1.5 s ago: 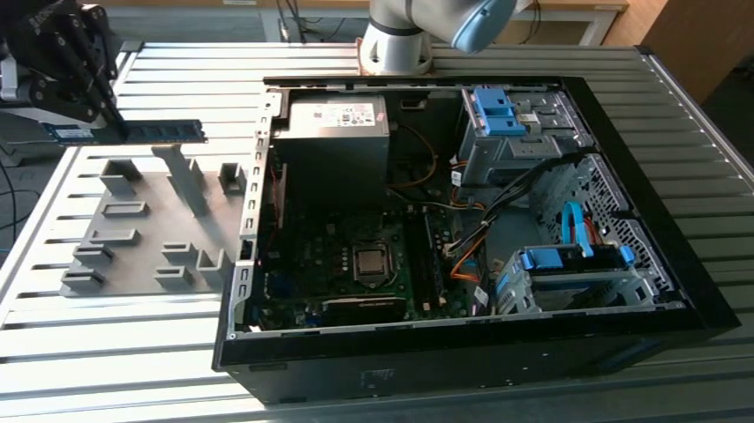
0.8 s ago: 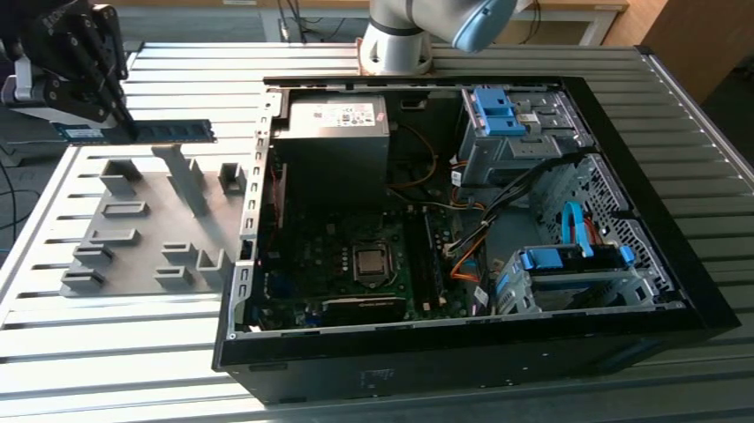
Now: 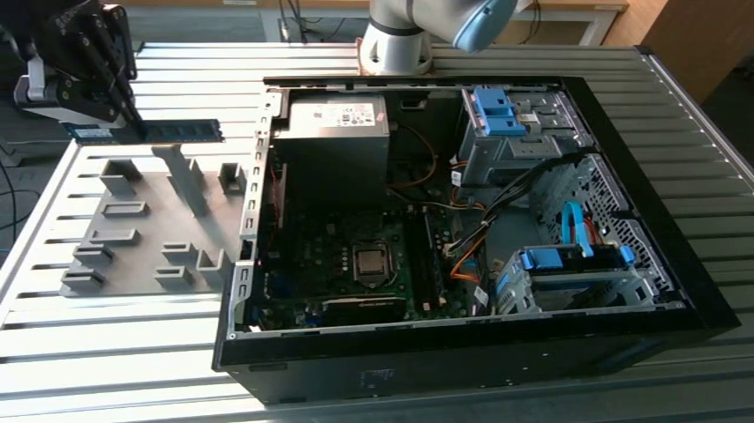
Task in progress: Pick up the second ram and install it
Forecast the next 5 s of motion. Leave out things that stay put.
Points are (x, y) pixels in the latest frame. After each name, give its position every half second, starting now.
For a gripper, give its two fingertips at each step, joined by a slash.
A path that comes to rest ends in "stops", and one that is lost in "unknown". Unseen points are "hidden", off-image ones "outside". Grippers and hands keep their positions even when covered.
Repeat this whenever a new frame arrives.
blue RAM stick: (144, 132) (151, 132) (158, 132) (166, 132) (174, 132) (185, 131) (197, 131) (209, 130) (221, 130) (233, 130) (244, 130)
gripper: (137, 139)/(136, 142) (144, 139)/(143, 142) (152, 138)/(150, 142) (159, 138)/(158, 141) (167, 138)/(166, 141) (182, 138)/(181, 141) (192, 138)/(191, 141) (202, 137)/(201, 141) (213, 137)/(212, 140) (223, 137)/(222, 140) (233, 137)/(233, 140)

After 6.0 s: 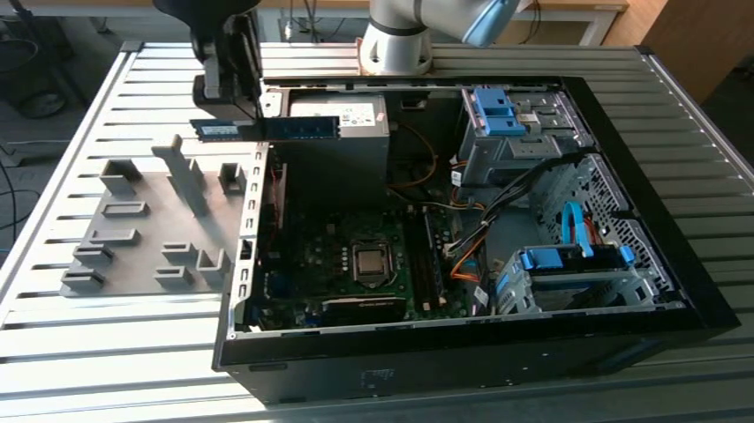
blue RAM stick: (266, 129) (276, 129) (286, 129) (296, 128) (304, 128) (311, 128) (317, 128) (324, 128) (326, 128) stops
gripper: (255, 136)/(254, 140) (265, 136)/(265, 139) (274, 136)/(274, 139) (285, 136)/(284, 139) (295, 136)/(295, 139) (304, 136)/(304, 139) (310, 136)/(309, 139) (314, 136)/(314, 139) stops

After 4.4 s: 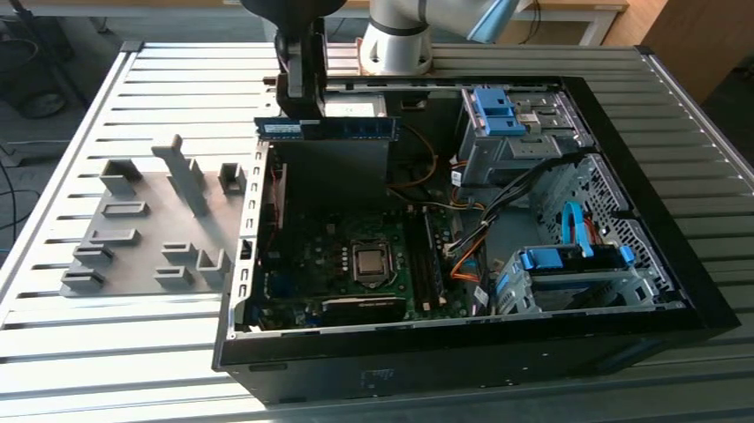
blue RAM stick: (326, 128) (329, 128) (333, 128) (339, 128) (344, 128) (350, 128) (358, 128) (366, 128) (373, 128) (383, 129) (389, 129)
gripper: (315, 136)/(314, 139) (316, 136)/(315, 139) (321, 135)/(321, 139) (332, 136)/(332, 139) (336, 136)/(336, 139) (337, 135)/(337, 139) (340, 135)/(340, 138) (352, 135)/(352, 138) (359, 135)/(359, 138) (369, 136)/(369, 139) (375, 136)/(375, 139)

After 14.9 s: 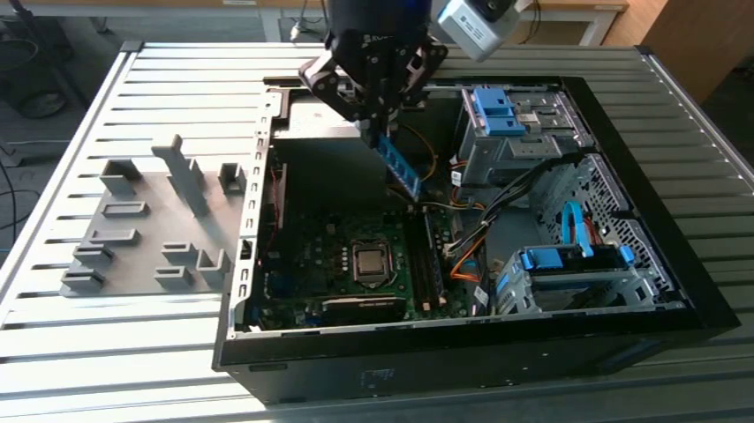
blue RAM stick: (384, 152) (384, 152) (384, 152) (385, 153) (386, 154) (388, 154) (389, 154) (389, 155) (391, 155) (392, 156) (399, 157)
gripper: (375, 143)/(371, 144) (375, 143)/(371, 144) (376, 142)/(372, 144) (377, 143)/(373, 144) (379, 143)/(376, 144) (381, 144)/(377, 145) (383, 145)/(379, 145) (383, 146)/(379, 146) (386, 147)/(382, 147) (389, 147)/(384, 148) (395, 148)/(391, 149)

